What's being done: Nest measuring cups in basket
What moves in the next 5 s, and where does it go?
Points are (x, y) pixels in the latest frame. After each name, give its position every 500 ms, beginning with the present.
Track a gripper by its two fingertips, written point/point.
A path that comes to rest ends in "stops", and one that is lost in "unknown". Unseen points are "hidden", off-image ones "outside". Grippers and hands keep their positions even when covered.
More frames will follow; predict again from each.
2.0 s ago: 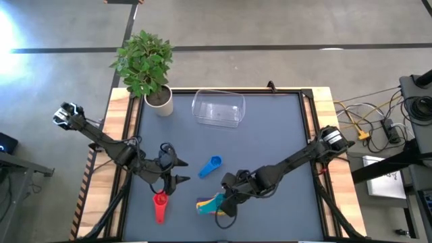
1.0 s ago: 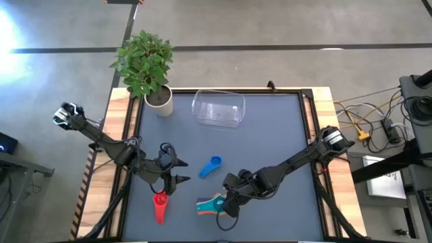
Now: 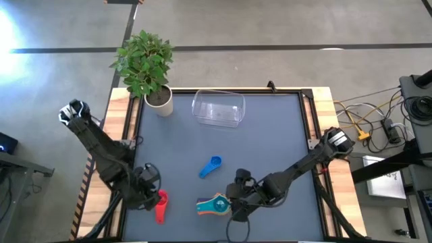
red measuring cup: (160, 205) (160, 205) (160, 205) (160, 205) (160, 205) (159, 205) (169, 198) (184, 180) (194, 187) (204, 198) (212, 206)
robot's left gripper: (156, 188)/(161, 198) (150, 190)/(157, 199) (150, 189)/(157, 197) (153, 189)/(158, 195) (157, 191)/(158, 194) (159, 192)/(159, 193) (168, 190)/(168, 190) (184, 176)/(184, 176) (195, 183)/(195, 183) (208, 205)/(208, 205) (219, 203)/(219, 203)
robot's right gripper: (227, 201)/(229, 189) (224, 221)/(221, 207) (225, 220)/(222, 206) (238, 204)/(235, 191) (240, 198)/(238, 185) (239, 198)/(237, 186) (239, 198)/(237, 185) (241, 193)/(239, 180) (241, 190)/(240, 177) stops

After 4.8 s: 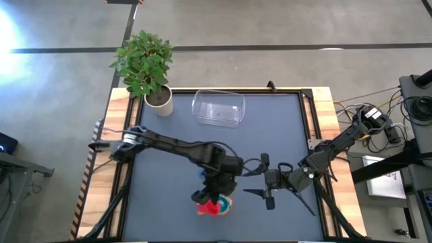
robot's left gripper: (214, 204)/(214, 204) (220, 199)/(220, 199) (214, 181)/(214, 181) (205, 162)/(205, 163) (205, 160)/(209, 171) (206, 159)/(211, 170) (205, 160)/(211, 170) (207, 159)/(213, 169) (209, 157)/(217, 166) (206, 159)/(215, 167) (204, 160)/(212, 168)

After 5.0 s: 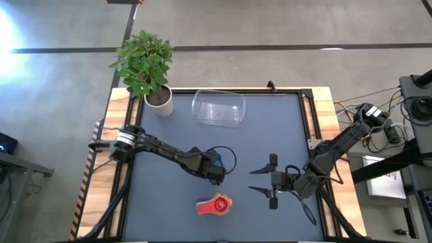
blue measuring cup: (214, 165) (214, 164) (213, 180) (212, 196) (215, 204) stops
robot's left gripper: (204, 160)/(212, 168) (208, 162)/(210, 167) (207, 167)/(208, 174) (204, 191)/(205, 199) (207, 200)/(208, 207) (209, 200)/(210, 211) (210, 192)/(210, 208) (210, 199)/(209, 214) (211, 197)/(210, 218) (211, 196)/(211, 217) (206, 194)/(206, 212)

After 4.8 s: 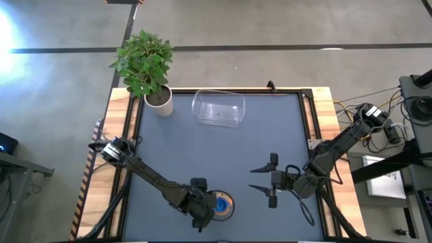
teal measuring cup: (215, 205) (215, 205) (217, 196) (219, 187) (220, 168) (218, 134) (217, 99) (219, 102) (222, 104) stops
red measuring cup: (214, 205) (214, 205) (217, 196) (219, 188) (220, 168) (218, 133) (216, 99) (219, 101) (222, 103) stops
blue measuring cup: (215, 206) (215, 206) (217, 197) (219, 188) (219, 168) (216, 133) (213, 99) (217, 101) (221, 103) stops
nested yellow, orange and purple measuring cups: (215, 205) (215, 205) (218, 196) (221, 188) (221, 169) (220, 135) (218, 101) (220, 103) (223, 106) stops
robot's left gripper: (208, 194)/(208, 214) (205, 199)/(205, 211) (205, 202)/(205, 208) (208, 196)/(208, 202) (211, 166)/(211, 172) (209, 123)/(210, 129) (207, 101)/(207, 106) (212, 102)/(212, 107) (213, 105)/(213, 109) (211, 100)/(211, 108) (226, 100)/(227, 107)

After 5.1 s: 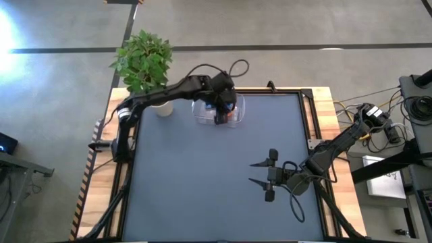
robot's left gripper: (228, 104)/(229, 111) (216, 121)/(217, 124) (183, 140)/(183, 142) (174, 143)/(174, 146) (167, 141)/(167, 143) (166, 143)/(166, 145) (168, 150)/(168, 152) stops
robot's right gripper: (249, 178)/(250, 166) (249, 178)/(250, 166) (242, 168)/(242, 167) (262, 147)/(262, 147) (278, 136)/(278, 135) (278, 140)/(278, 140) (276, 148)/(276, 148) (274, 152)/(274, 152) (274, 158)/(274, 158) stops

